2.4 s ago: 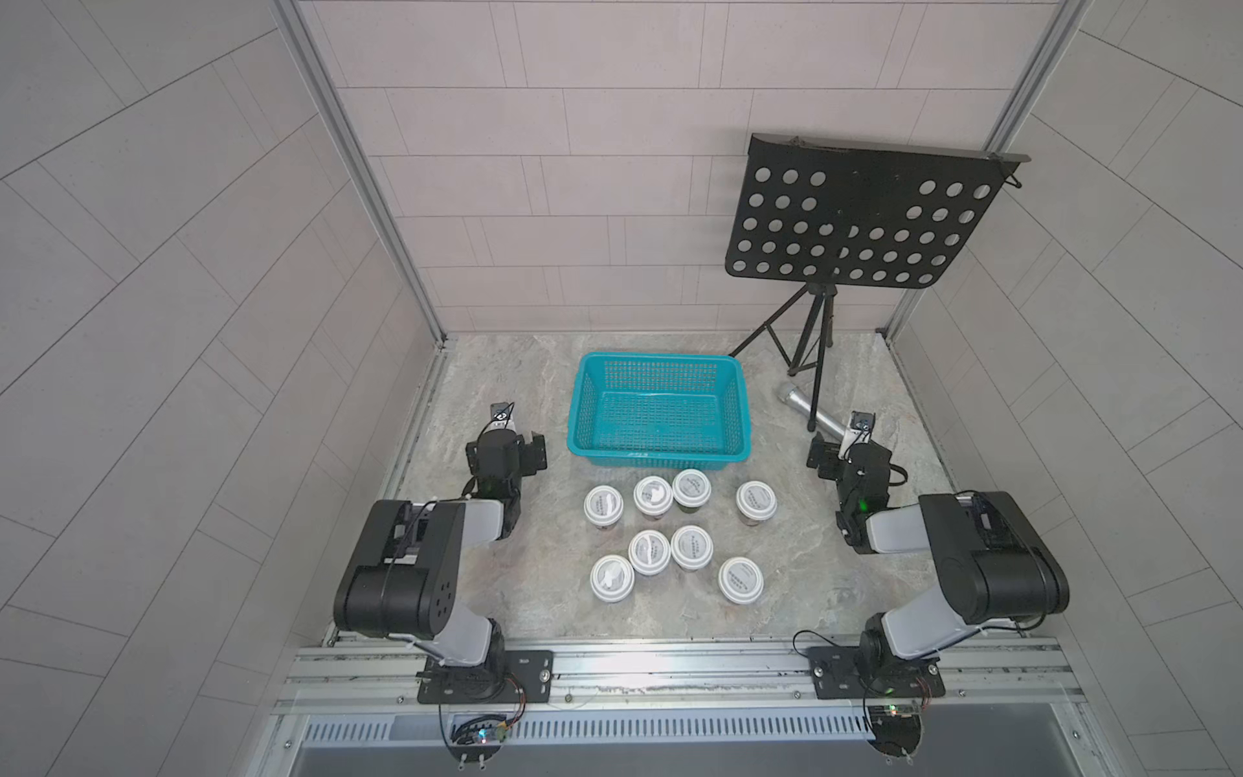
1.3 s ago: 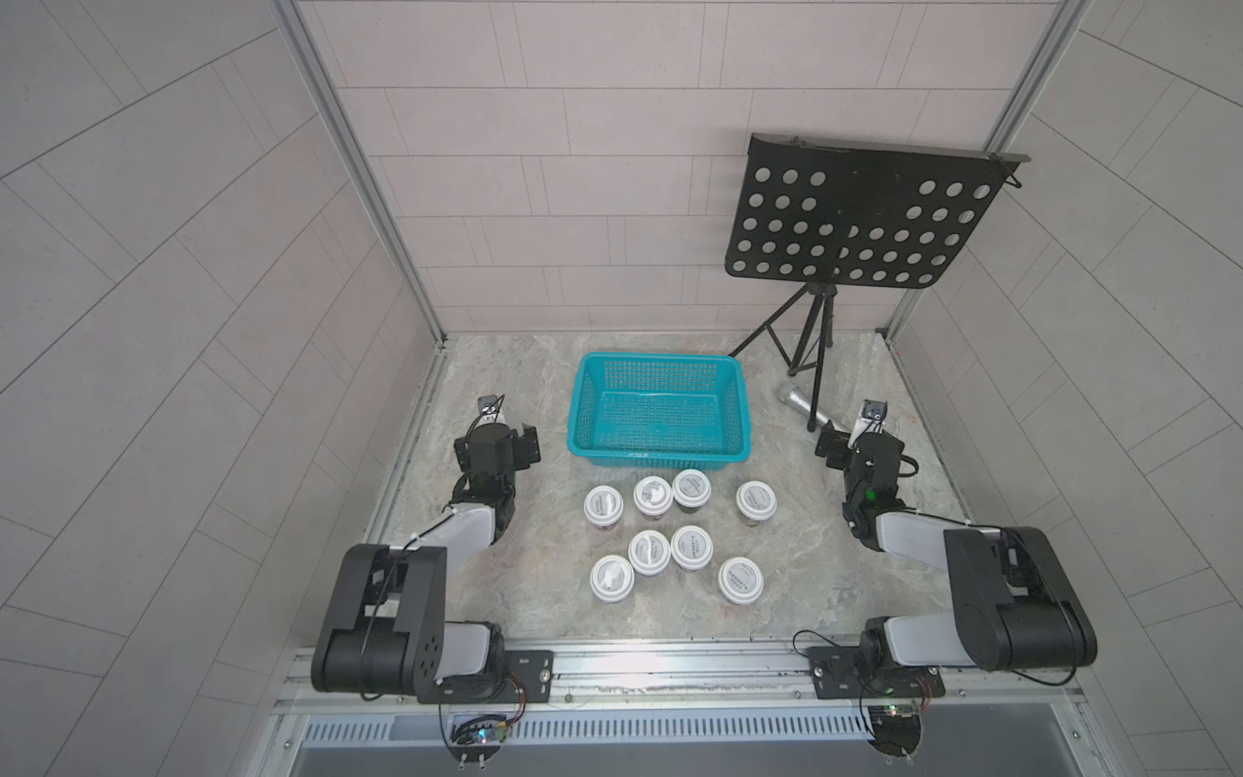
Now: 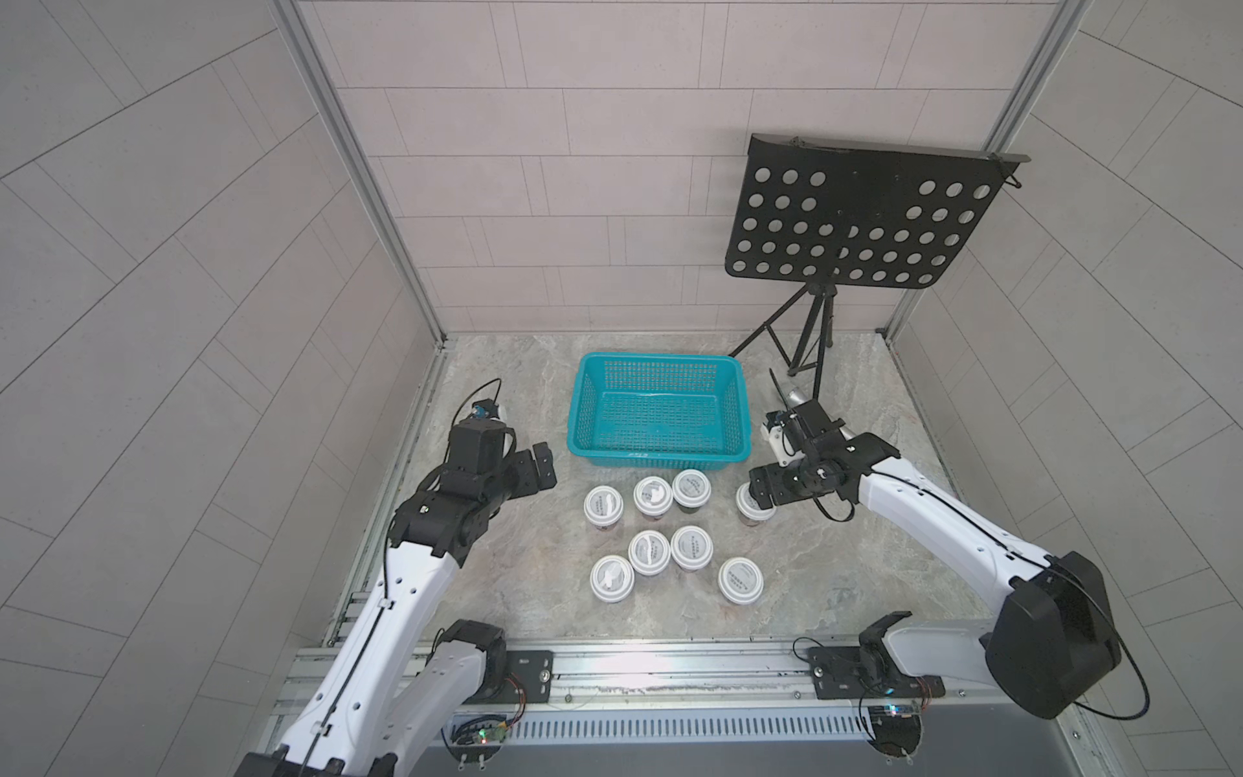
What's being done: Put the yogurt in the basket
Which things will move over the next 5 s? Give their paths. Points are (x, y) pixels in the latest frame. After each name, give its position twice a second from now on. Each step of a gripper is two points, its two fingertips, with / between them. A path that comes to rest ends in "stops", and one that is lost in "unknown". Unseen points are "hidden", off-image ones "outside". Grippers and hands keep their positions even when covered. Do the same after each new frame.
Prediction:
white-lidded yogurt cup: (755, 503) (755, 503) (755, 503) (755, 503) (756, 502) (755, 493) (731, 461) (712, 423) (714, 420) (715, 433) (715, 440)
right gripper: (757, 507)/(750, 472) (754, 509)/(746, 475) (751, 511)/(741, 479) (747, 513)/(738, 482) (747, 512)/(737, 481) (747, 506)/(737, 475) (736, 479)/(722, 448) (717, 438)/(705, 407) (710, 429)/(700, 400) (706, 440)/(697, 412) (705, 448)/(694, 419)

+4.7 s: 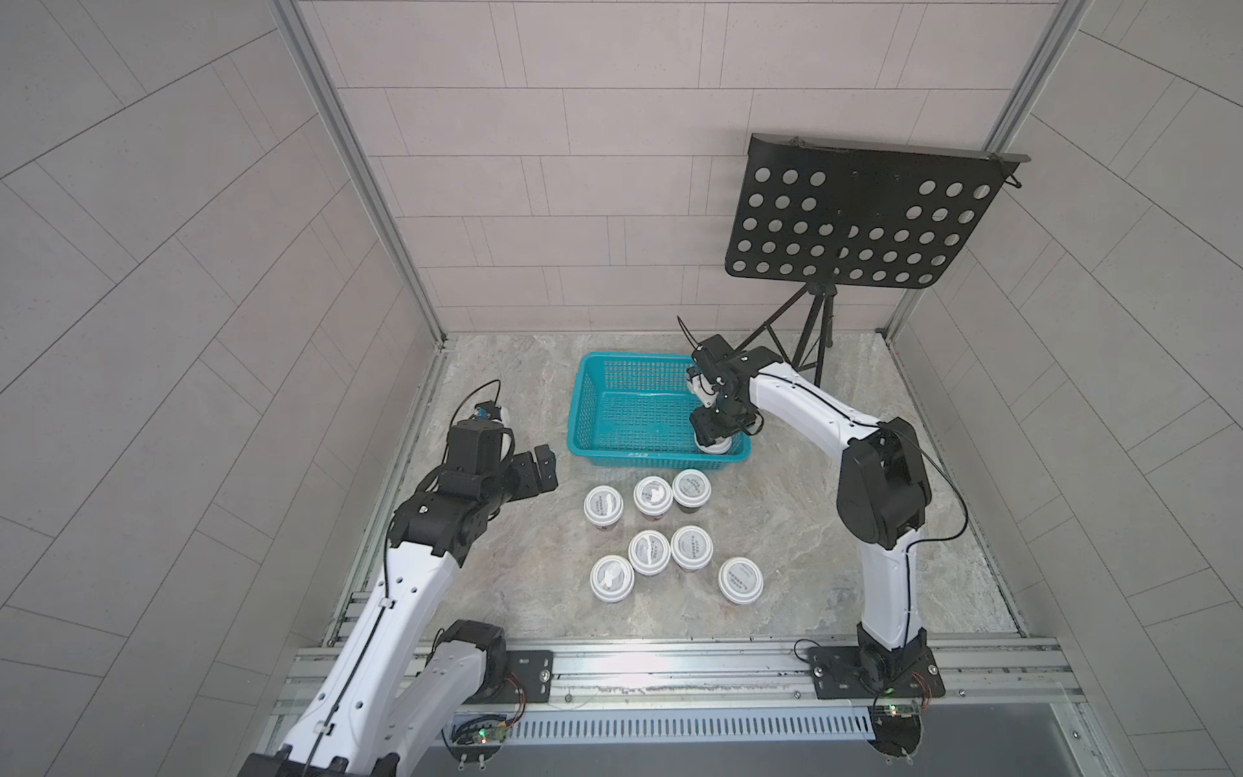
left gripper: (546, 449)/(555, 486) (546, 449)/(555, 486) (565, 457)/(571, 495) (585, 465)/(586, 505) (603, 474)/(600, 514) (622, 484)/(613, 523) stops
right gripper: (705, 445)/(695, 418) (705, 451)/(693, 420) (729, 452)/(720, 420) (754, 454)/(747, 420) (765, 457)/(759, 422) stops

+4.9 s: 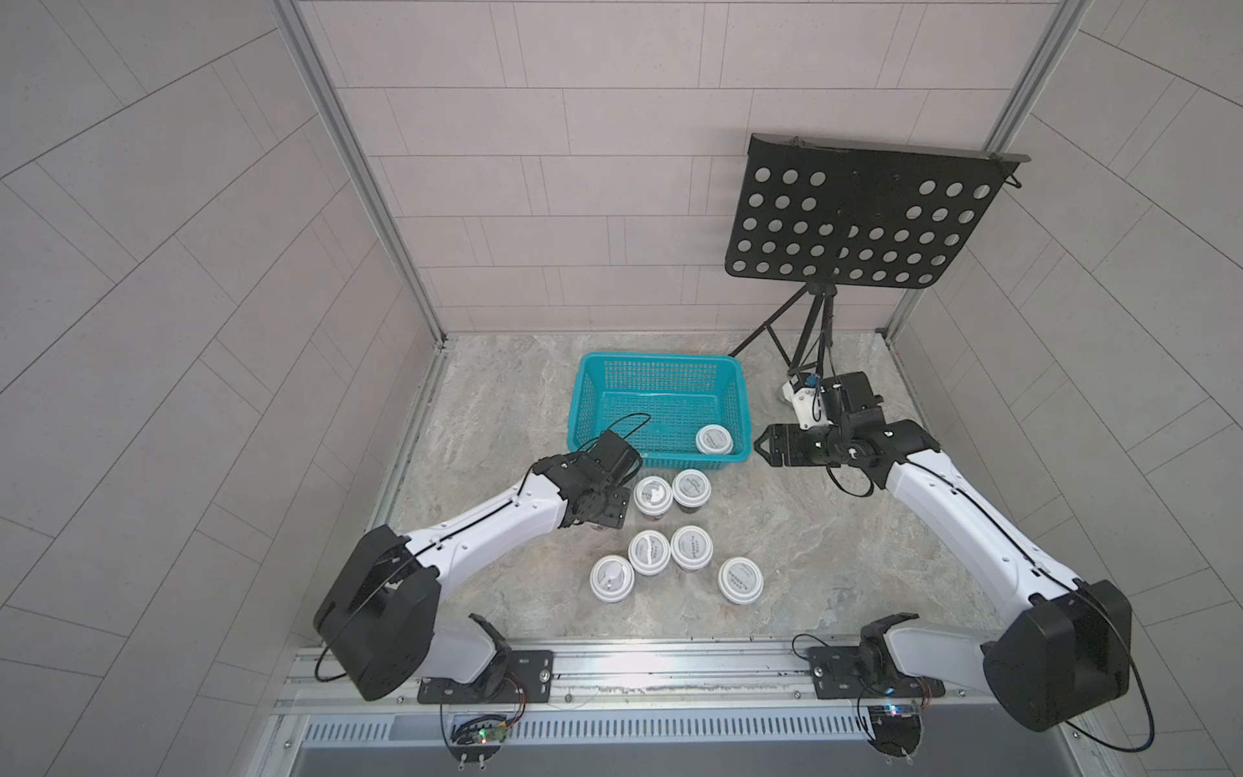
white-lidded yogurt cup: (604, 507) (604, 507) (604, 507) hidden hidden hidden hidden (661, 425) (665, 436) stops
left gripper: (621, 490)/(610, 526) (621, 491)/(610, 524) (621, 491)/(610, 524) (620, 480)/(610, 517) (626, 456)/(617, 493) (649, 417)/(639, 454) (673, 400)/(661, 434) (682, 407)/(669, 438) (685, 417)/(671, 447) (689, 420)/(675, 449) (695, 420)/(680, 452)

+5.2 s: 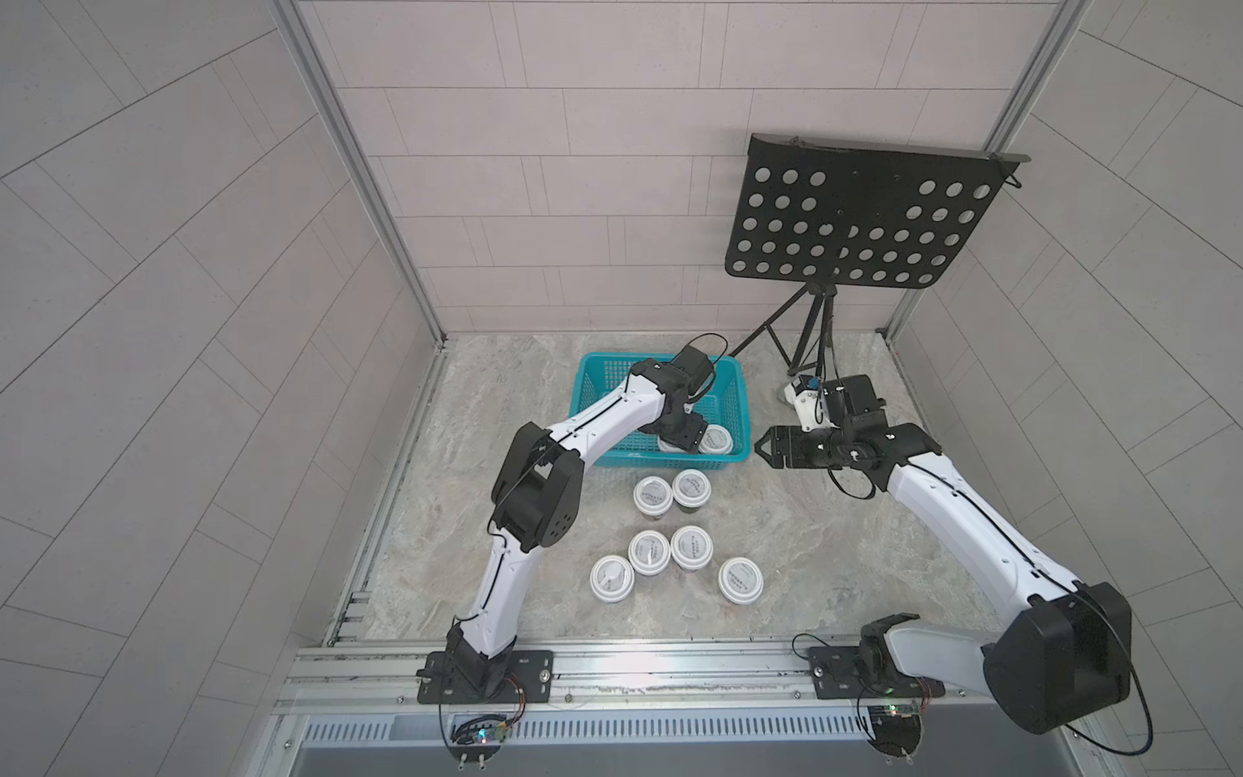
left gripper: (697, 420)/(682, 453) (701, 412)/(686, 449) (642, 408)/(635, 449) (596, 429)/(593, 471) (580, 442)/(578, 485) stops
right gripper: (763, 466)/(761, 429) (763, 468)/(759, 433) (744, 494)/(730, 465) (715, 504)/(700, 474) (693, 507)/(680, 476) (686, 506)/(673, 475) (684, 504)/(672, 474) (684, 503)/(672, 474) (687, 503)/(675, 474) (691, 503)/(679, 474) (698, 502)/(684, 473)

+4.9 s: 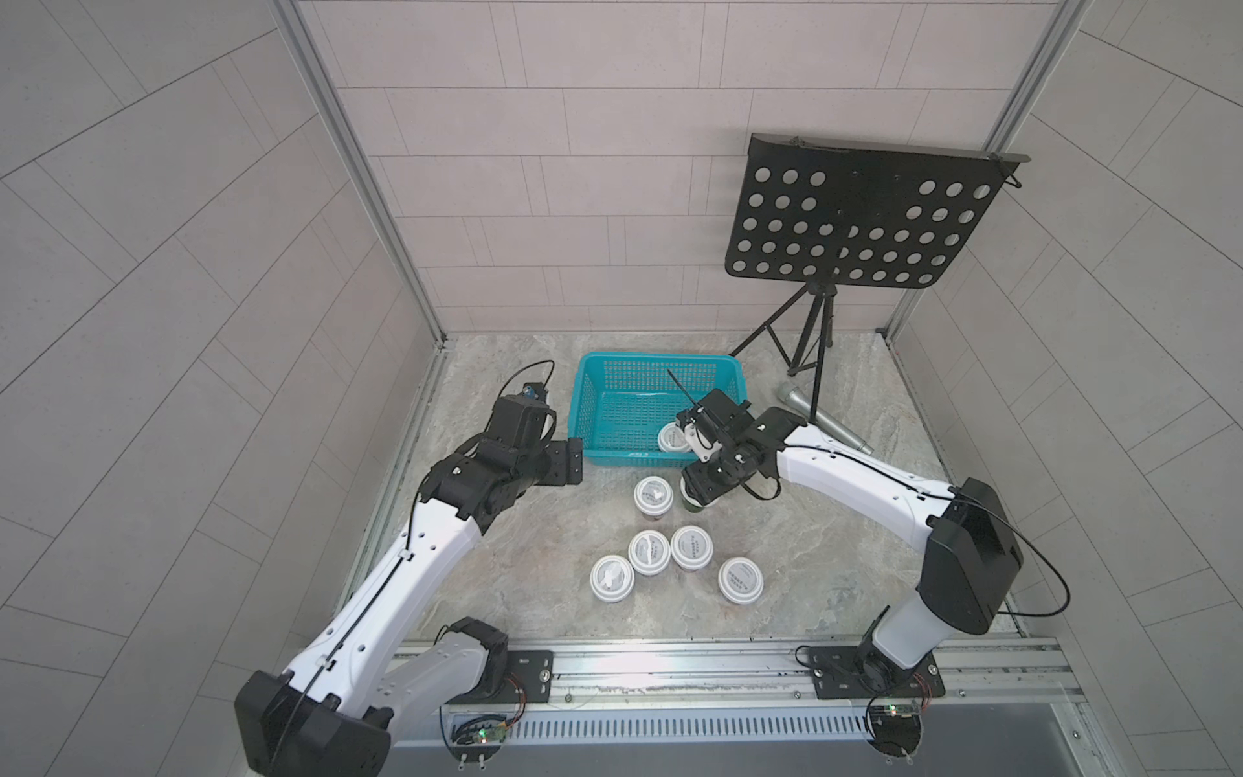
white-lidded yogurt cup: (697, 490) (688, 473) (667, 446) (645, 425) (636, 422) (636, 429) stops
right gripper: (697, 503)/(684, 474) (695, 490)/(679, 459) (677, 462)/(660, 431) (651, 440)/(637, 410) (637, 435)/(624, 406) (630, 442)/(619, 413) (630, 450)/(618, 423) (630, 453)/(617, 425) (629, 452)/(614, 424) (628, 451)/(610, 422) (659, 442)/(644, 410)

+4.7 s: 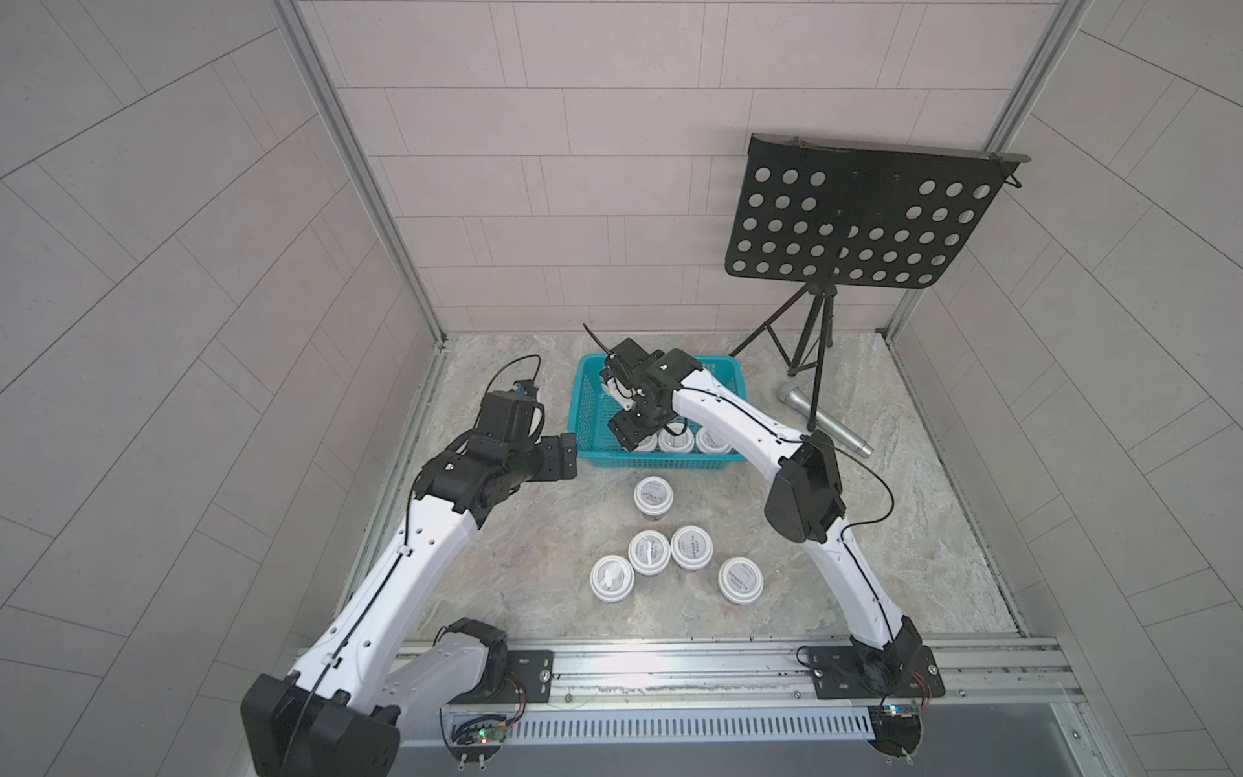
white-lidded yogurt cup: (653, 497) (653, 497) (653, 497) (653, 497) (653, 497) (653, 497) (653, 497) (653, 497) (651, 499) (648, 496) (631, 466)
left gripper: (575, 437)/(575, 478) (600, 446)/(597, 487) (639, 462)/(630, 501) (674, 476)/(661, 513) (678, 479)/(663, 514) (678, 481)/(663, 515) (675, 482)/(660, 515) (674, 484)/(660, 515) (673, 484)/(659, 515) (673, 478)/(659, 512) (659, 443)/(647, 481)
right gripper: (627, 451)/(610, 420) (680, 436)/(666, 403) (728, 450)/(719, 414) (769, 464)/(765, 425) stops

